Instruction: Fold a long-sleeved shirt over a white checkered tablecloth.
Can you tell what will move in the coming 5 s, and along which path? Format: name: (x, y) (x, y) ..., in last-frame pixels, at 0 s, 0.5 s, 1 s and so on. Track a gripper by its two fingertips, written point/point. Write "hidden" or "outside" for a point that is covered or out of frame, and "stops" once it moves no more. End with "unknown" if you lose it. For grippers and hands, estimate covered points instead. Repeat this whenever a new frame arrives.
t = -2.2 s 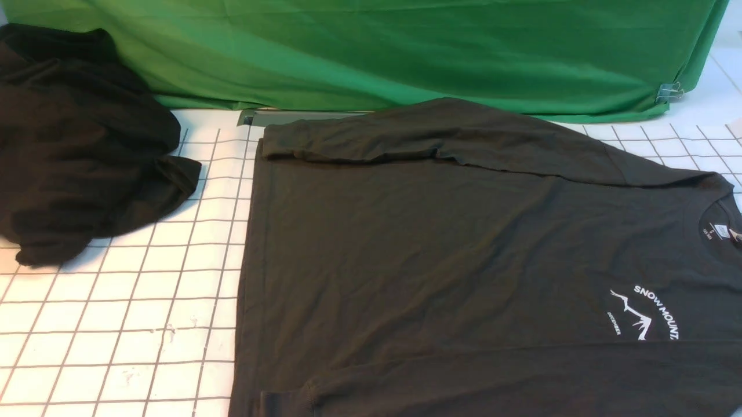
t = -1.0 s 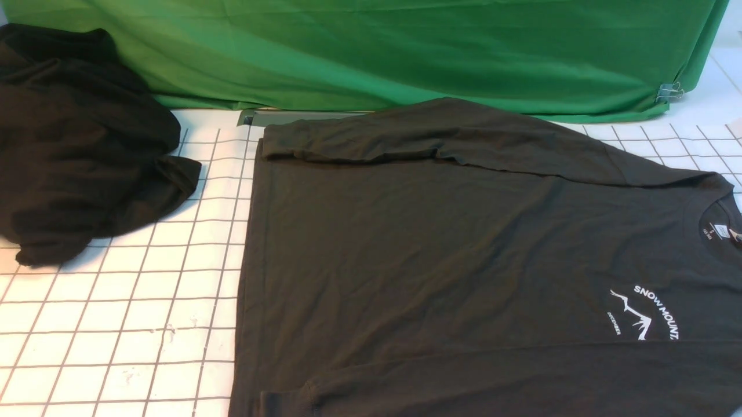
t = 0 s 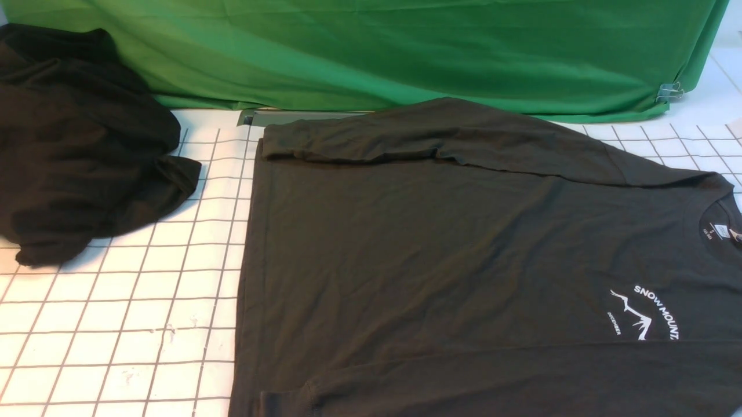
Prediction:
robot's left gripper: outside outside outside (209, 344)/(210, 343) (258, 385)/(279, 386) (275, 397)/(291, 398) (293, 277)/(294, 277) (286, 203)/(287, 203) (270, 149)/(294, 132) (284, 162)/(294, 144) (285, 147)/(285, 146)
robot's right gripper: outside outside outside outside outside outside (740, 376)/outside (740, 376)/outside (738, 376)/outside (736, 374)/outside (733, 366)/outside

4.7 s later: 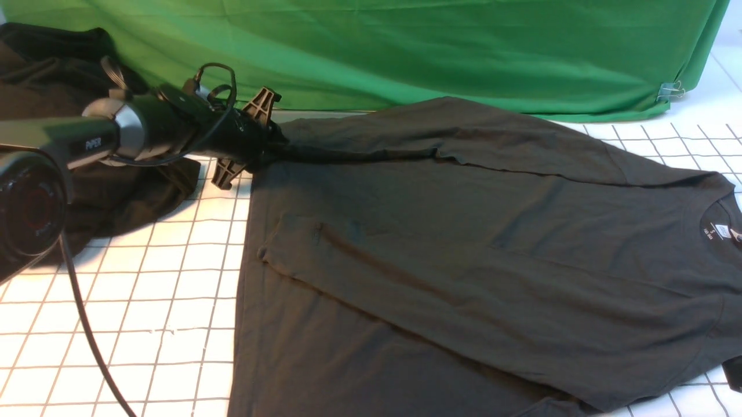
dark long-sleeved shirt: (480, 273) (480, 275) (478, 282) (478, 285) (478, 285) (478, 285) (473, 288) (465, 294) (460, 297) (460, 299) (458, 313)
robot's left gripper: (277, 154)/(284, 140) (289, 106)/(290, 106) (261, 243)/(262, 243) (216, 293)/(250, 282) outside outside outside outside outside outside outside
robot's right gripper: (735, 373)/outside (732, 365)/outside (730, 356)/outside (726, 343)/outside (725, 329)/outside (723, 308)/outside (716, 329)/outside outside/(622, 405) outside/(575, 394) outside/(559, 415) outside

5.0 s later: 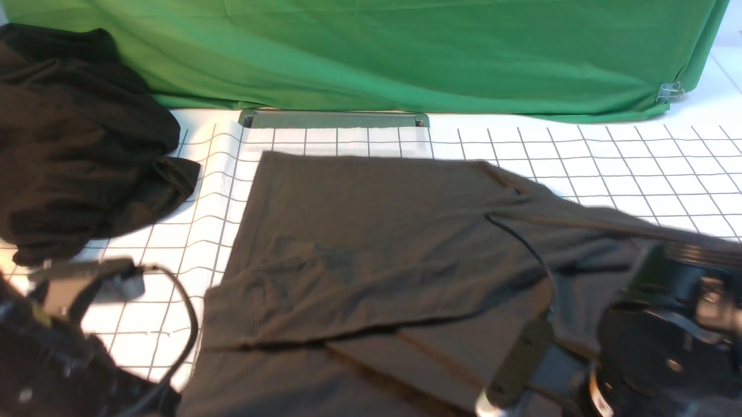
dark long-sleeved shirt: (458, 313) (467, 287) (468, 259) (464, 234) (466, 238) (466, 239) (466, 239) (470, 239) (474, 240) stops
robot's left gripper: outside (180, 328)/(182, 328) (227, 181)/(228, 180) (244, 148)/(245, 148) (241, 157)/(252, 152) (218, 97)/(246, 86) (230, 109)/(230, 109) (234, 114)/(234, 114) (237, 114)/(237, 114) (238, 114)/(238, 114) (246, 126)/(246, 126)
robot's right gripper: outside (598, 374)/(601, 370) (555, 193)/(559, 191) (520, 178)/(523, 177) (505, 177)/(525, 165) (660, 99)/(665, 96) outside outside outside outside outside

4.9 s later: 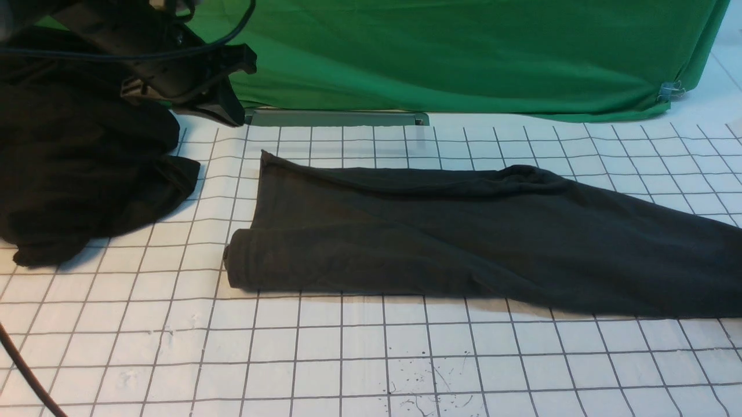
dark long-sleeved shirt: (480, 240) (480, 240) (480, 240) (480, 240) (480, 240) (478, 238) (476, 237) (473, 225) (467, 218) (437, 213) (381, 222)
robot's left gripper: (239, 118)/(239, 118) (295, 189)/(295, 189) (378, 197)/(378, 197) (322, 48)/(322, 48) (369, 156)/(369, 156) (435, 206)/(435, 206) (407, 140)/(407, 140) (390, 143)/(391, 142) (319, 100)/(319, 100) (183, 5)/(184, 5) (187, 34)/(187, 34)
robot's right gripper: outside outside outside outside outside outside outside outside (693, 119)/(695, 120) (600, 61)/(602, 61) (292, 99)/(295, 99)

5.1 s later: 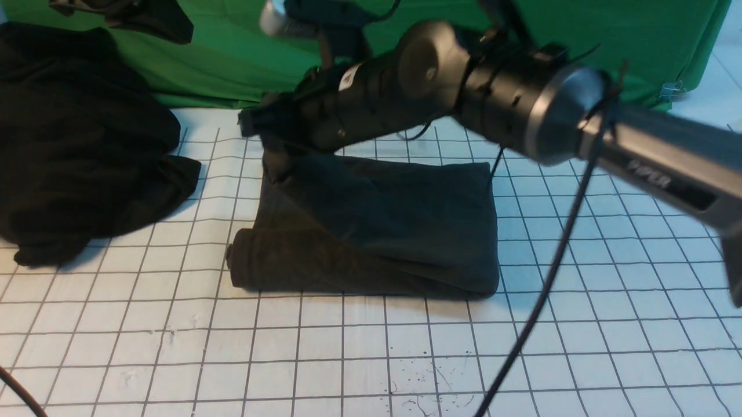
dark long-sleeved shirt: (373, 227) (364, 227) (364, 227) (364, 227) (362, 224) (362, 225) (364, 227) (367, 230) (372, 239) (387, 274) (397, 295)
robot's left gripper: (187, 34)/(187, 34) (181, 64)/(181, 64) (175, 204)/(194, 199) (207, 243)/(235, 231) (229, 168)/(232, 167) (220, 187)/(229, 184) (204, 220)/(238, 208) (233, 255)/(263, 249) (267, 279)/(271, 277) (288, 323)/(291, 323) (251, 333)/(290, 334)
robot's right gripper: (266, 131)/(275, 132) (316, 145)/(363, 140) (496, 208)/(540, 190) (509, 273)/(551, 253) (508, 271)/(550, 251) (508, 271)/(550, 251) (490, 297)/(532, 282) (467, 300)/(502, 290) (491, 310)/(493, 310) (550, 365)/(552, 365) (561, 369)/(598, 354)

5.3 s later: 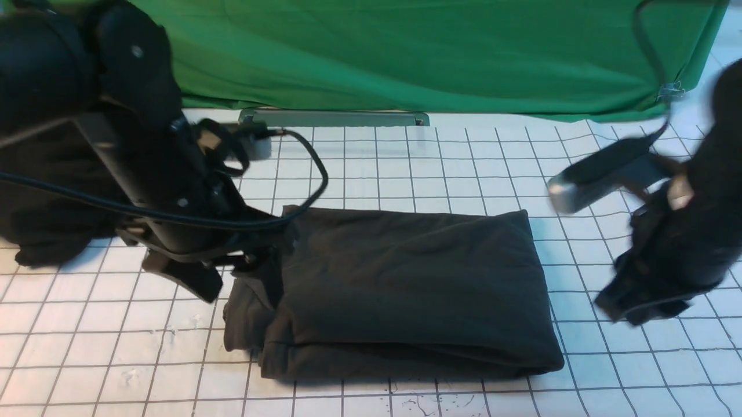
robot's left gripper: (222, 295)/(272, 299) (237, 258)/(242, 259) (245, 251)/(245, 251) (261, 220)/(261, 220) (261, 216)/(262, 216) (259, 215)/(259, 215) (115, 232)/(115, 233) (49, 249)/(50, 249) (77, 284)/(77, 284) (18, 316)/(18, 316) (9, 382)/(9, 382)
robot's right gripper: (623, 317)/(639, 308) outside outside outside outside outside outside outside outside stops

